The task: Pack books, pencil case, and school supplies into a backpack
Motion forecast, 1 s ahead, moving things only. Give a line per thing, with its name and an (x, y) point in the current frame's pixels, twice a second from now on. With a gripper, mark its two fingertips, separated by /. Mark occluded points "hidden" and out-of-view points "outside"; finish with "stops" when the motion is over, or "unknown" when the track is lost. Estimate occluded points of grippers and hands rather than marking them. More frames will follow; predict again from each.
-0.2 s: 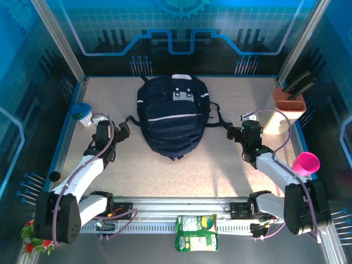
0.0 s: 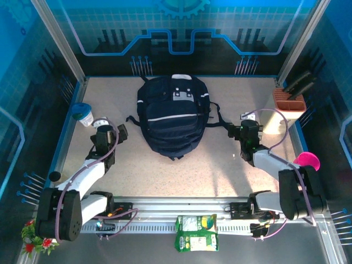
left gripper: (95, 136)/(123, 125) (107, 129)/(135, 127) (106, 128)/(134, 125)

